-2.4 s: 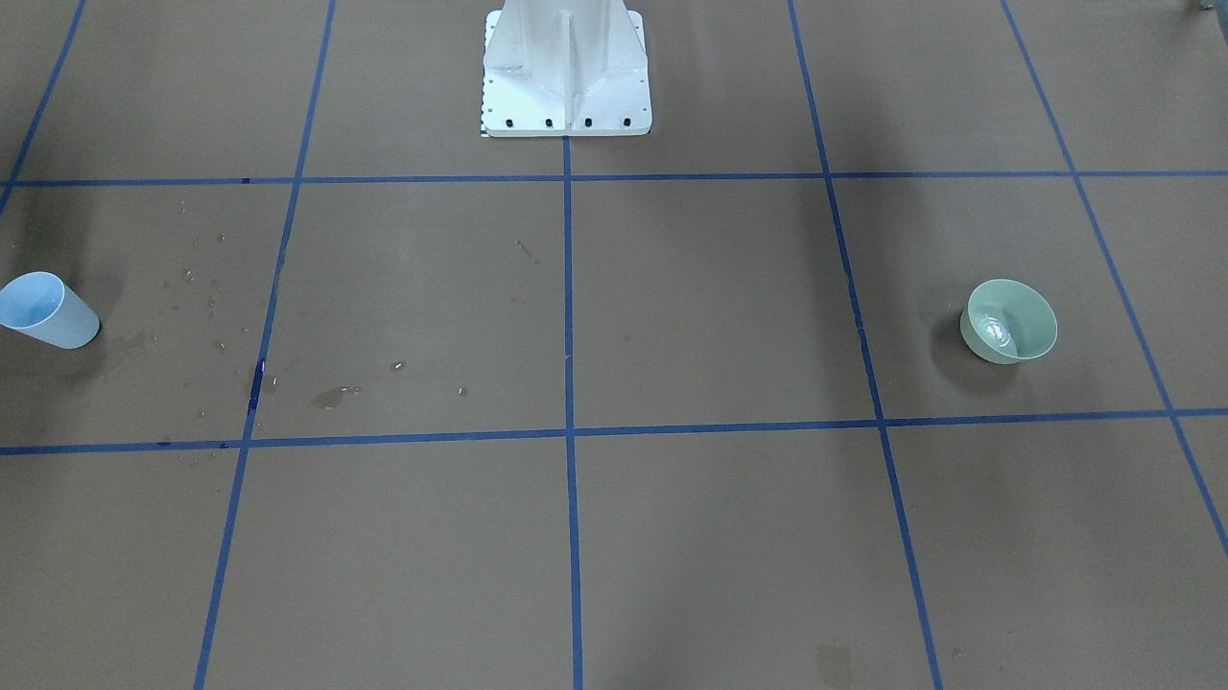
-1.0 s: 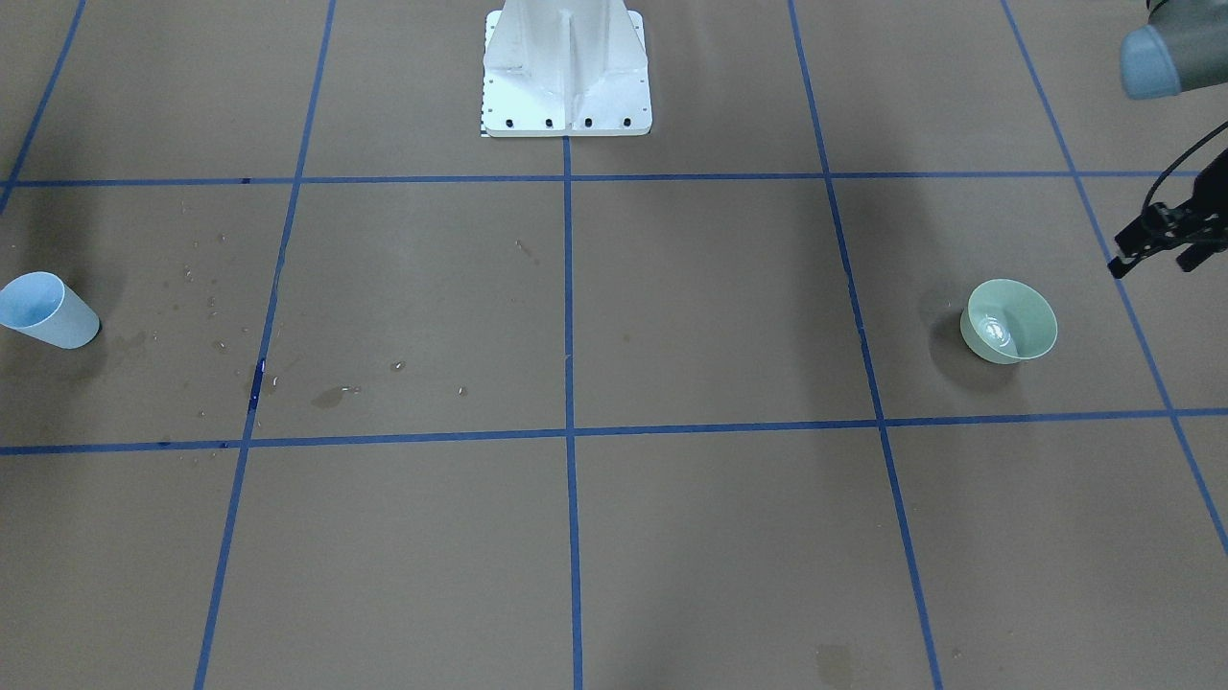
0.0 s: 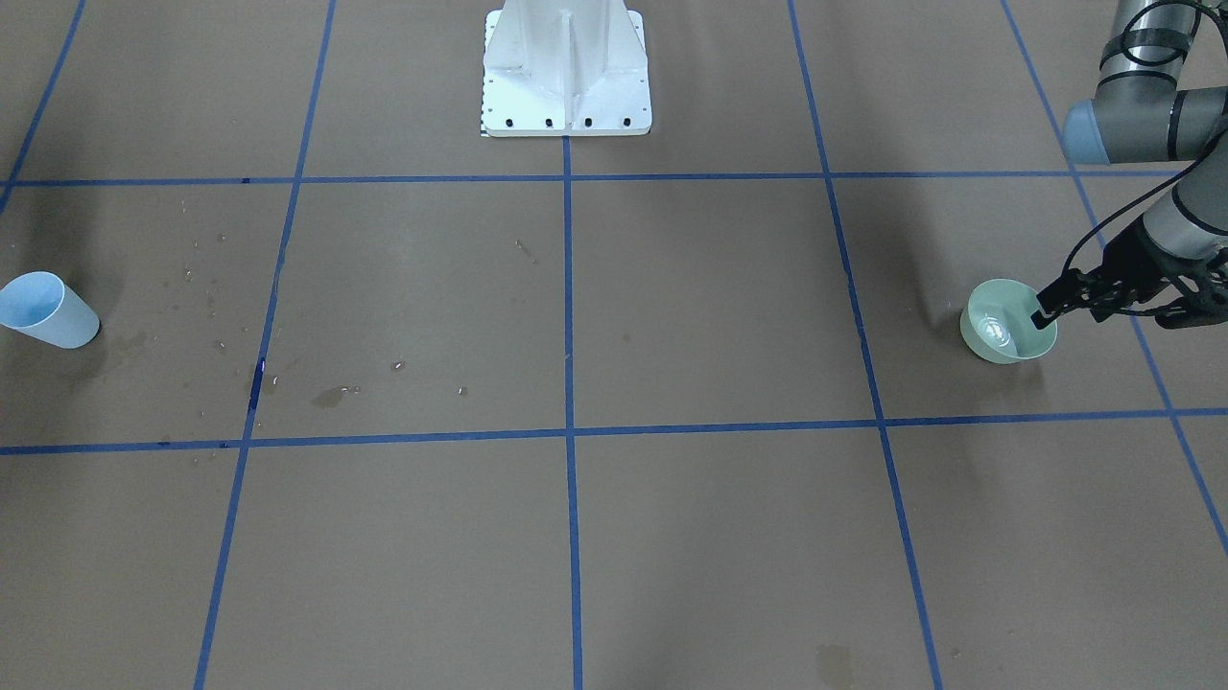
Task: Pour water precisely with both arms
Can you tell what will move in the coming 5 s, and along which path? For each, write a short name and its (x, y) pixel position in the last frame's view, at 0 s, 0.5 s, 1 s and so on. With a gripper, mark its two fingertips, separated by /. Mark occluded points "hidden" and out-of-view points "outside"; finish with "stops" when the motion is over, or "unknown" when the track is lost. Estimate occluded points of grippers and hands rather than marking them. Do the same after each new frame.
pale green bowl: (1009, 322) (1008, 322) (1006, 322) (987, 324) (964, 326) (940, 328) (795, 347) (649, 366) (571, 376) stops
robot's left gripper: (1091, 318)/(1036, 323) (1063, 314)/(1007, 318) (1050, 316)/(1008, 319) (1036, 317)/(1020, 319) (1019, 313)/(1018, 313) (974, 324)/(973, 324) (801, 369)/(800, 369) (646, 363)/(645, 363) (609, 368)/(607, 368) (609, 366)/(597, 370) (640, 347)/(580, 361)

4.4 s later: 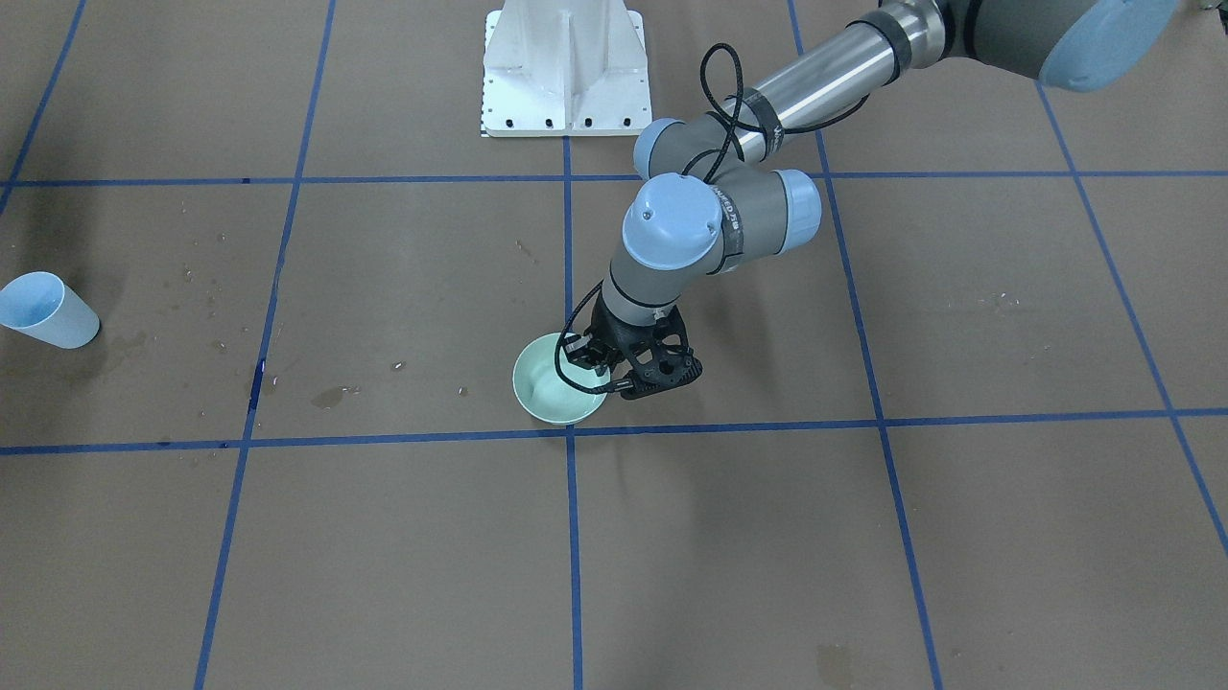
robot's left gripper: (607, 367)/(600, 369) (631, 350)/(576, 362) (778, 329)/(705, 348) (852, 328)/(779, 347) (866, 329)/(795, 349) (871, 328)/(800, 349) (874, 327)/(805, 349) (874, 329)/(805, 350) (873, 331)/(805, 353) stops
robot's right gripper: outside outside outside outside outside outside (54, 235)/outside (79, 255)/(12, 229) (95, 273)/(29, 249) (90, 280)/(22, 256) (92, 291)/(24, 269)

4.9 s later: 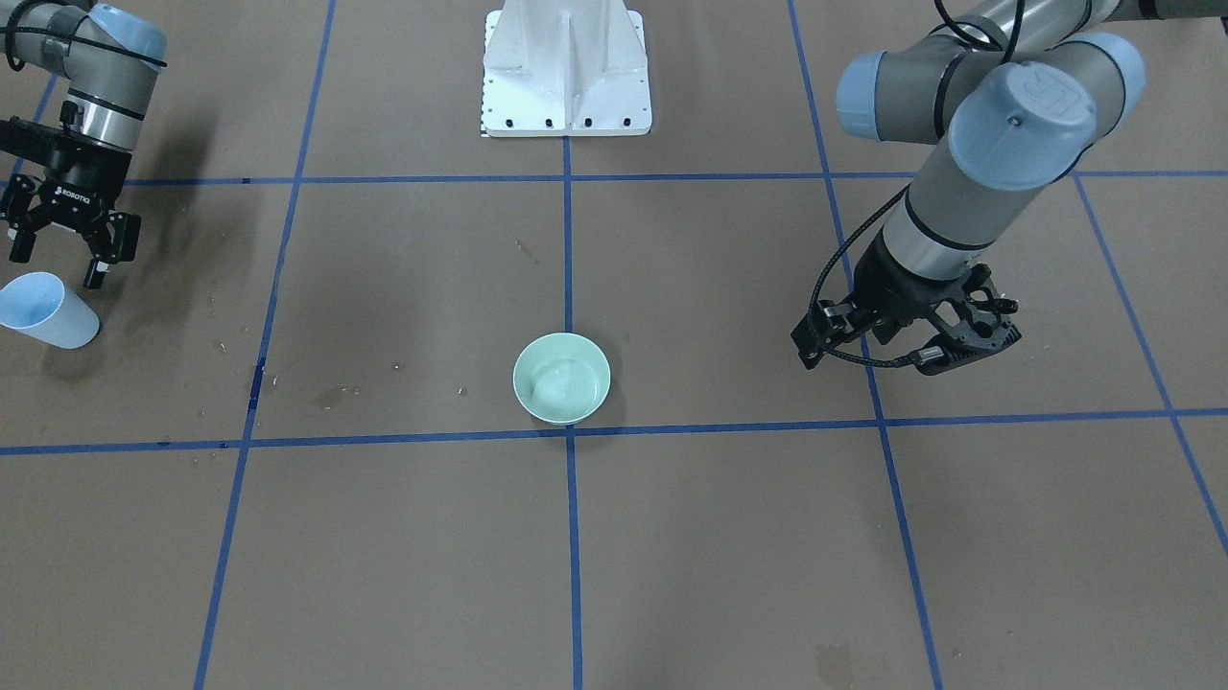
robot's right gripper: (92, 287)/(24, 265) (95, 297)/(26, 276) (105, 306)/(36, 286) (99, 309)/(30, 288) (92, 310)/(24, 289) (83, 314)/(14, 291) (73, 319)/(3, 295) (77, 323)/(8, 299) (66, 327)/outside (76, 336)/(8, 310) (71, 344)/(2, 321)

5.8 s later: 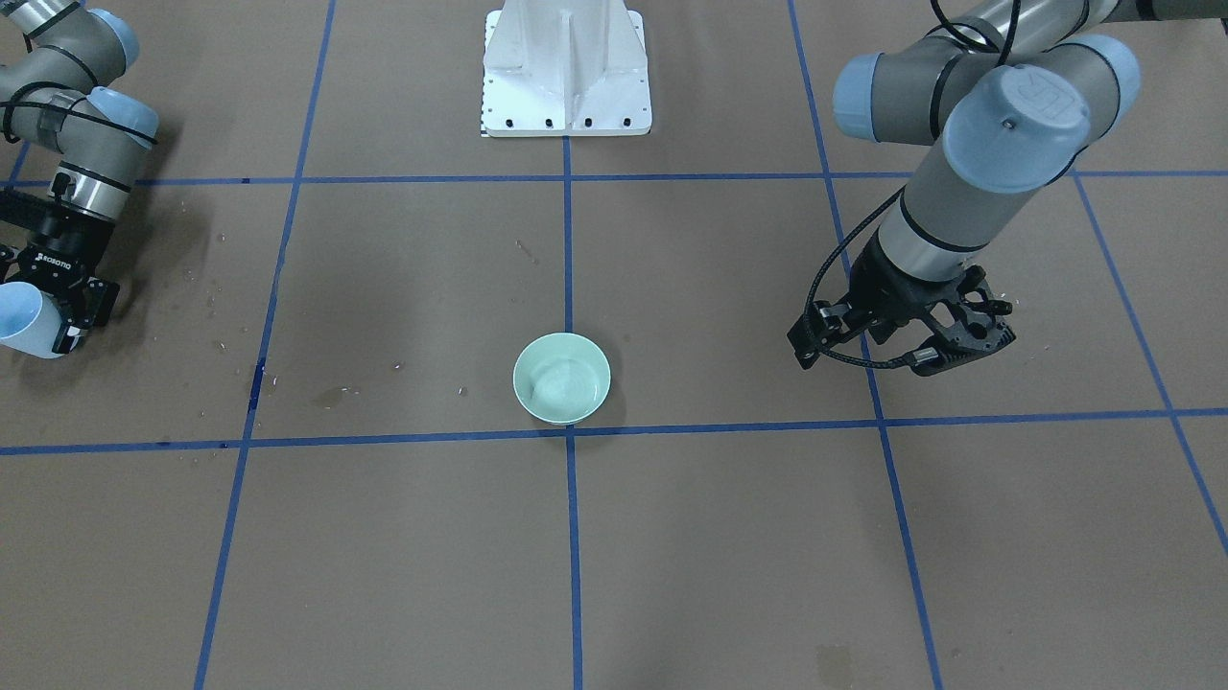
light blue cup: (25, 320) hidden hidden hidden hidden (205, 366) (313, 332) (421, 297) (486, 283) (506, 290) (526, 297)
robot's left gripper: (873, 338)/(805, 359) (873, 337)/(805, 358) (873, 335)/(805, 356) (873, 336)/(806, 357) (874, 335)/(807, 357) (874, 333)/(808, 355) (879, 327)/(810, 344) (933, 318)/(860, 327) (949, 318)/(876, 328) stops
robot's right gripper: (63, 350)/outside (46, 356)/outside outside (3, 445)/outside (124, 443)/(44, 453) (296, 366)/(226, 388) (427, 306)/(371, 336) (492, 275)/(446, 308) (527, 278)/(486, 310) (535, 280)/(496, 310) (538, 278)/(499, 306)

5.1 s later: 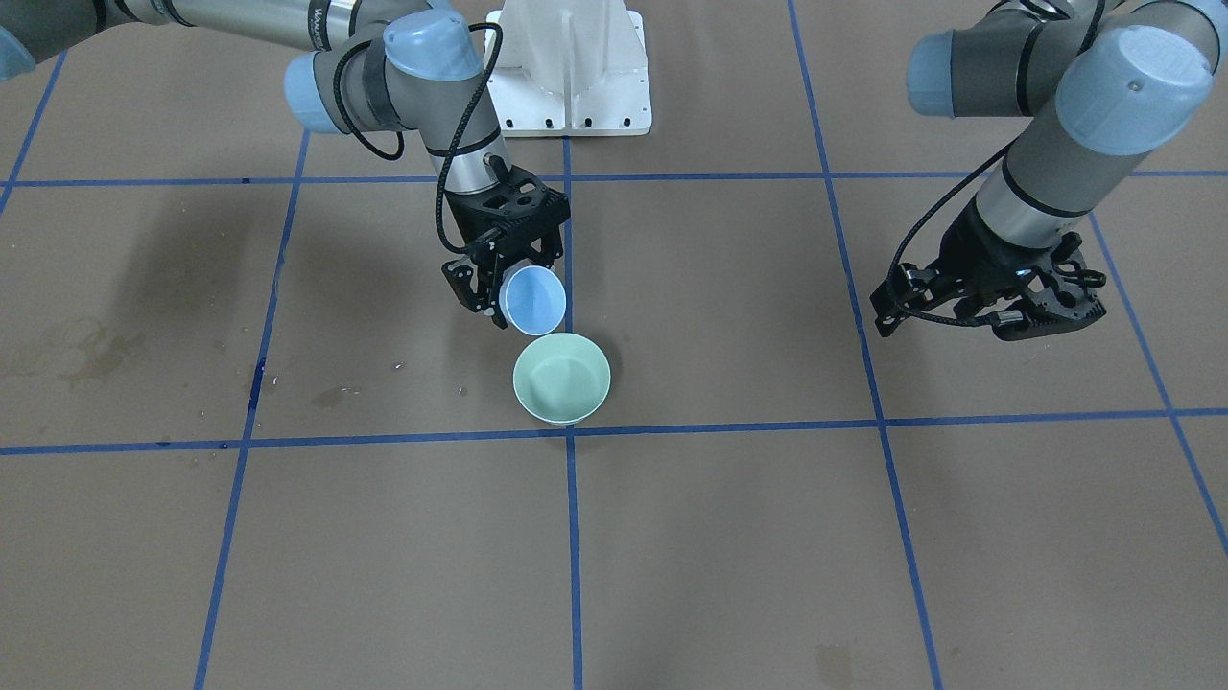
light blue cup: (531, 299) (535, 316) (537, 328) (537, 328) (537, 328) (538, 328) (540, 330) (542, 332) (457, 331) (283, 327) (108, 322)
robot's right gripper: (538, 280)/(500, 308) (542, 291)/(505, 319) (542, 299)/(504, 328) (544, 298)/(505, 326) (538, 291)/(501, 320) (528, 289)/(493, 319) (524, 293)/(489, 324) (544, 296)/(508, 327) (543, 298)/(500, 329) (425, 303)/(364, 324) (175, 333)/(100, 331)

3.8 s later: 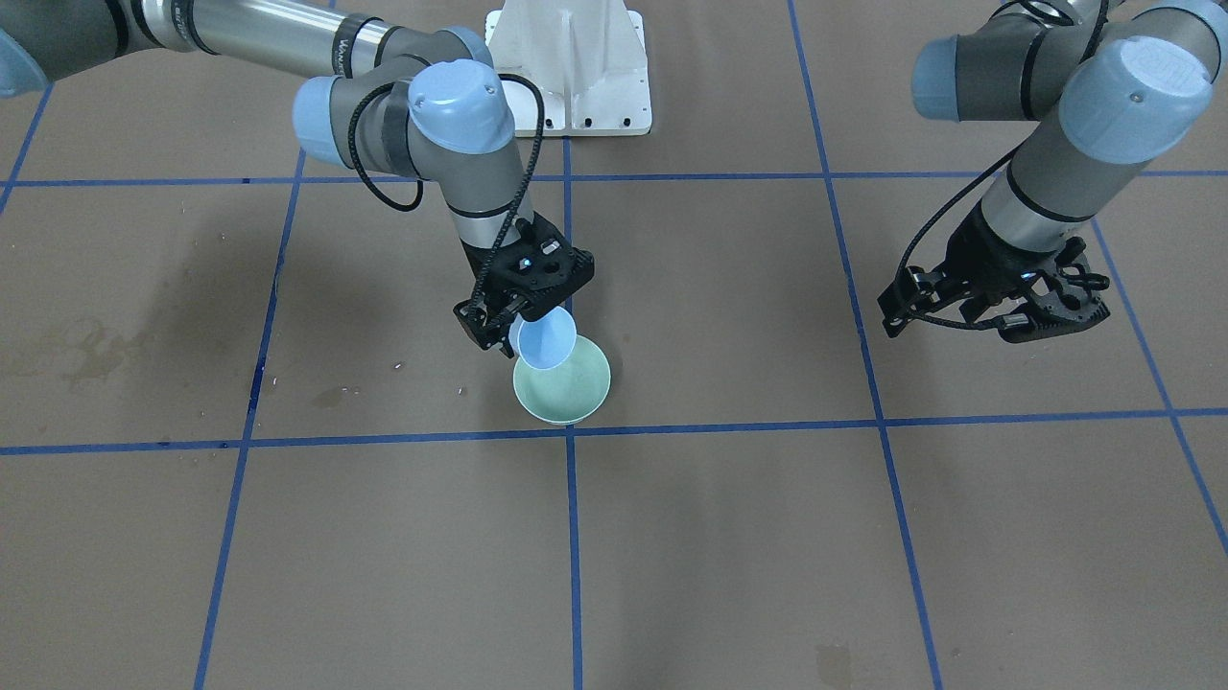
light blue cup: (543, 333) (369, 329) (195, 324) (100, 319) (84, 313) (68, 307) (90, 298) (117, 289) (122, 282) (128, 275) (134, 273)
robot's right gripper: (544, 300)/(507, 332) (519, 295)/(466, 322) (299, 318)/(229, 330) (69, 338)/outside (80, 333)/(22, 310) (106, 335)/(56, 314) (124, 333)/(76, 314) (162, 316)/(115, 300) (166, 307)/(119, 293) stops

